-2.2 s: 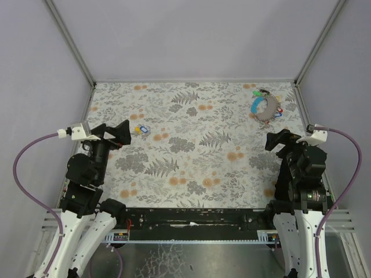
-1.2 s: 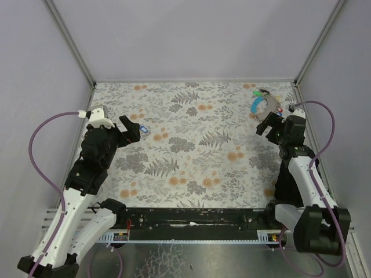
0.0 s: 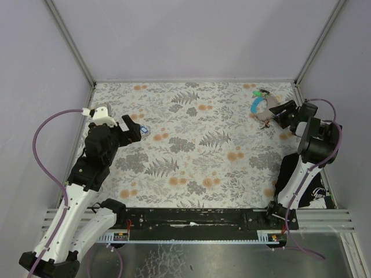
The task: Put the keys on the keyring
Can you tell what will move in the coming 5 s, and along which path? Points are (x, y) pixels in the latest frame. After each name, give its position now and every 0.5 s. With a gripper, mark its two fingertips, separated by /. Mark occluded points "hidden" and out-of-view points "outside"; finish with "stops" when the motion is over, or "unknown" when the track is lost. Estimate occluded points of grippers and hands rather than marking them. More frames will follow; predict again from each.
grey keyring holder with blue handle: (265, 107) (260, 107) (248, 115) (227, 130) (213, 141) (210, 148) (208, 150) (205, 149) stops
robot's left gripper: (118, 129)/(139, 125) (120, 129)/(141, 126) (126, 130)/(147, 128) (151, 140)/(167, 137) (174, 160)/(186, 155) (176, 160)/(188, 155) (176, 164)/(189, 158) (180, 165)/(191, 159) (184, 163)/(194, 156) (190, 161)/(197, 153) (192, 161)/(198, 152)
robot's right gripper: (270, 109)/(274, 118) (268, 113)/(269, 115) (260, 123)/(260, 123) (238, 132)/(238, 132) (226, 142)/(226, 143) (226, 151)/(227, 153) (222, 151)/(225, 154) (219, 155)/(219, 155) (217, 156)/(217, 156) (217, 155)/(217, 155) (215, 150)/(215, 150)

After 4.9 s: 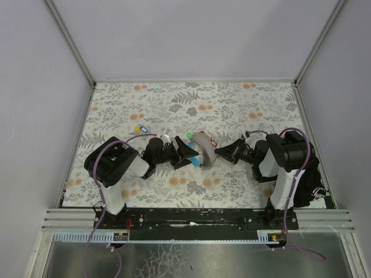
grey keyring holder with blue handle: (202, 150) (204, 147) (205, 146) (202, 149) (201, 151) (201, 151) (198, 151) (195, 151) (194, 151) (192, 148) (191, 147)
robot's left gripper: (191, 161)/(198, 152) (192, 161)/(198, 152) (193, 161)/(198, 153) (197, 161)/(201, 154) (199, 161)/(200, 158) (195, 159)/(197, 157) (186, 151)/(189, 150) (181, 151)/(185, 151) (180, 151)/(184, 151) (178, 151)/(182, 150) (174, 151)/(178, 150)
robot's right gripper: (215, 151)/(215, 151) (215, 146)/(215, 146) (213, 144)/(213, 144) (209, 147)/(209, 147) (207, 150)/(207, 150) (210, 146)/(214, 147) (213, 154)/(221, 153) (204, 165)/(213, 159) (198, 166)/(207, 157) (199, 165)/(207, 162) (192, 163)/(198, 163)

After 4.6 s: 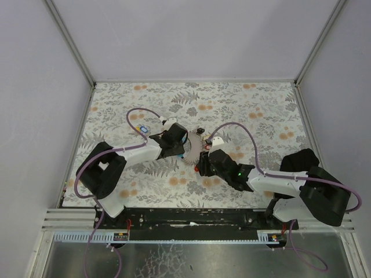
grey keyring holder with blue handle: (192, 148) (190, 147) (189, 147) (189, 147) (189, 147) (189, 147) (188, 147) (182, 150) (183, 153) (187, 154) (188, 156)
robot's left gripper: (177, 151)/(181, 150) (174, 151)/(178, 150) (174, 151)/(178, 150) (174, 151)/(179, 150) (174, 151)/(179, 150) (174, 151)/(178, 150) (174, 151)/(179, 150) (170, 157)/(174, 155) (166, 156)/(176, 153) (176, 157)/(184, 157) (176, 147)/(186, 152)
robot's right gripper: (197, 166)/(204, 164) (193, 163)/(197, 163) (193, 163)/(195, 163) (195, 162)/(196, 162) (194, 162)/(197, 162) (194, 162)/(196, 161) (195, 162)/(195, 162) (192, 163)/(192, 163) (195, 162)/(195, 162) (199, 160)/(199, 160) (200, 162)/(200, 162)

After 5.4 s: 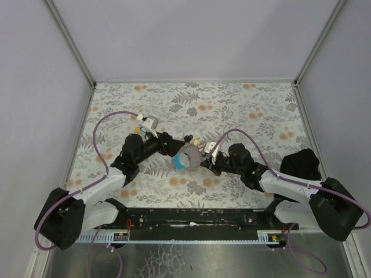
robot's left gripper: (173, 136)/(185, 141) (167, 140)/(181, 145) (176, 158)/(187, 163) (181, 171)/(190, 176) (163, 145)/(179, 146) (141, 136)/(152, 129) (136, 138)/(141, 134) (137, 135)/(139, 133) (136, 135)/(137, 134) (136, 135)/(136, 135) (143, 138)/(143, 138)

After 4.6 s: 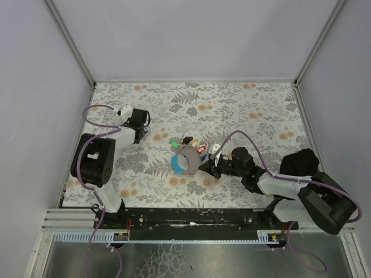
grey keyring holder with blue handle: (185, 160) (186, 160) (187, 163) (189, 165) (188, 167) (187, 168) (186, 170) (185, 170) (186, 169) (185, 171) (184, 172)
robot's left gripper: (136, 134)/(136, 134) (145, 140)/(145, 140) (171, 144)/(171, 144) (184, 157)/(184, 157) (191, 169)/(191, 169) (193, 174)/(193, 174) (195, 175)/(195, 175) (196, 172)/(196, 172) (193, 153)/(193, 153) (215, 139)/(215, 139) (218, 158)/(219, 159)
robot's right gripper: (199, 167)/(199, 167) (199, 166)/(199, 166) (202, 163)/(202, 163) (204, 168)/(204, 168) (202, 172)/(202, 172) (201, 173)/(201, 173) (200, 174)/(200, 174) (201, 173)/(201, 173) (201, 169)/(201, 169) (201, 174)/(201, 174) (200, 176)/(200, 176)

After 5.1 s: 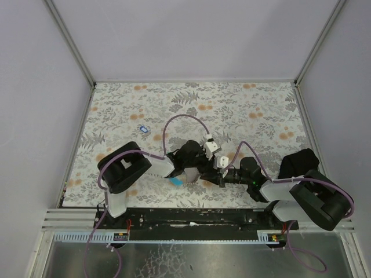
grey keyring holder with blue handle: (184, 172) (182, 178) (181, 184) stops
robot's left gripper: (214, 163)/(216, 165) (193, 158)/(197, 162) (190, 170)/(192, 175) (196, 175)/(196, 180) (198, 176)/(198, 178) (199, 175)/(199, 175) (199, 171)/(199, 171) (198, 173)/(198, 173) (198, 174)/(198, 174) (196, 173)/(196, 175) (193, 171)/(194, 174)

